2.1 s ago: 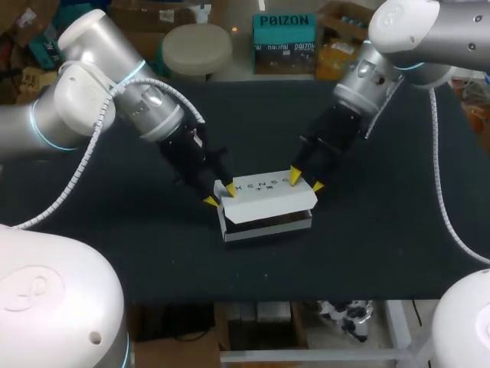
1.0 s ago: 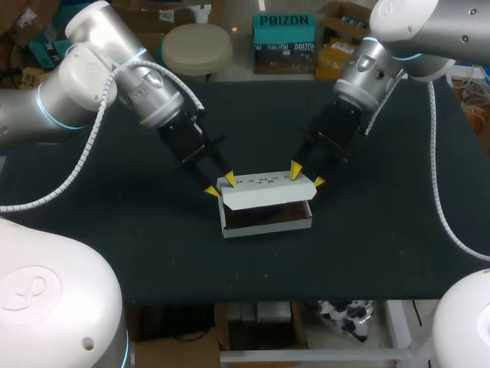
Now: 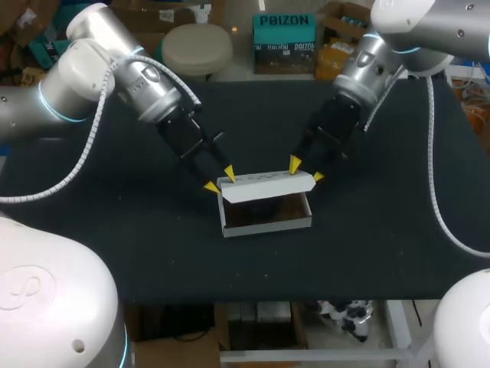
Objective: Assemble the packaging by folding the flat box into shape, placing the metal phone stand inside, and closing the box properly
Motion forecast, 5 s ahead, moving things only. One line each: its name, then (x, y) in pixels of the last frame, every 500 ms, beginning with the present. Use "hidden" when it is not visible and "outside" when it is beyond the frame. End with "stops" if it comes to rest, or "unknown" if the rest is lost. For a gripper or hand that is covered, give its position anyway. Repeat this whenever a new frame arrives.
robot's left gripper: (223, 183) (224, 179) (222, 176) (223, 173) (224, 173) (223, 174) (225, 181) (225, 184) (223, 186) stops
robot's right gripper: (304, 176) (303, 174) (301, 172) (300, 169) (300, 169) (300, 169) (300, 173) (302, 176) (303, 180) (305, 182) (304, 186)

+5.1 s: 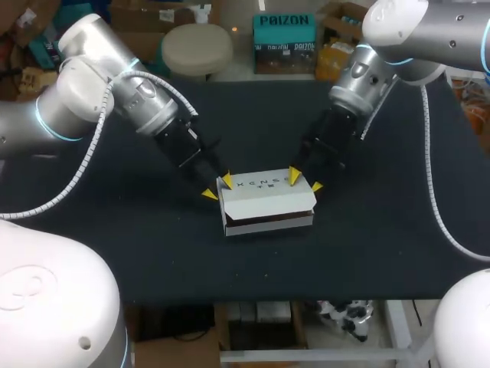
robot's left gripper: (220, 189) (216, 182) (219, 177) (223, 179) (224, 179) (224, 179) (228, 178) (230, 192) (243, 194) (245, 203) (246, 202)

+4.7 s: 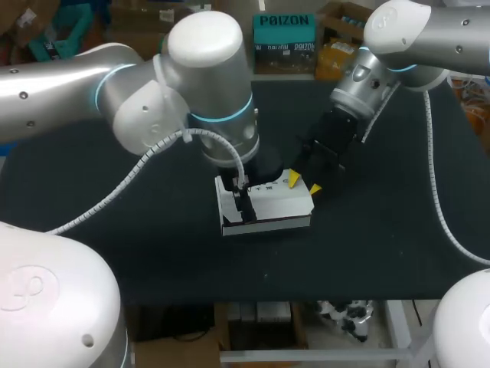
robot's left gripper: (246, 203) (247, 202) (247, 200) (250, 198) (251, 199) (249, 199) (250, 201) (250, 205) (250, 209) stops

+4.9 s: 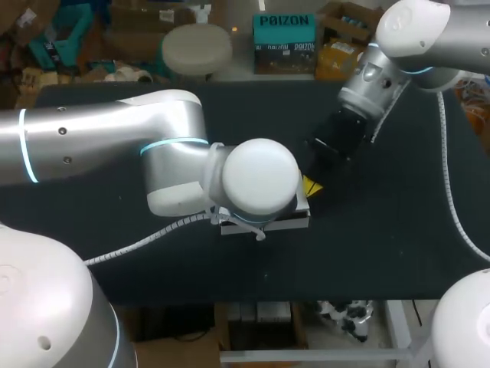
robot's left gripper: (251, 212) (251, 212) (252, 213) (252, 213) (251, 213) (249, 210) (251, 209) (242, 201) (230, 203) (230, 209) (230, 211)
robot's right gripper: (310, 191) (306, 202) (307, 204) (306, 204) (306, 204) (306, 204) (305, 205) (304, 205) (304, 205) (304, 206) (303, 211)

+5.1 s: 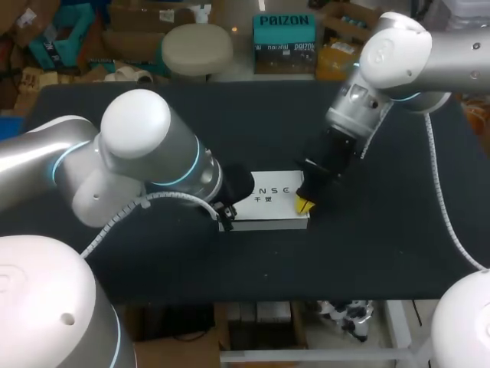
white cardboard box: (263, 201) (263, 201) (263, 200) (263, 200) (263, 200) (263, 200) (263, 200) (263, 200) (263, 200) (263, 200) (259, 183)
robot's left gripper: (231, 210) (229, 214) (234, 213) (236, 222) (237, 228) (244, 235) (253, 244) (259, 245) (266, 240) (263, 231) (259, 217)
robot's right gripper: (303, 209) (303, 213) (307, 201) (327, 182) (345, 168) (355, 171) (379, 153) (378, 155) (387, 150) stops

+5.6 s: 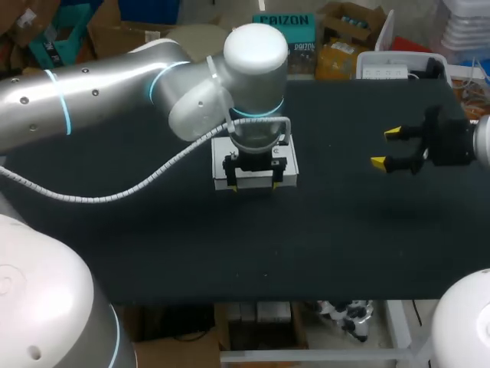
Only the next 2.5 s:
white cardboard box: (255, 162) (252, 140) (248, 128) (246, 119) stops
robot's left gripper: (253, 183) (249, 159) (241, 139) (241, 136) (226, 138) (209, 147)

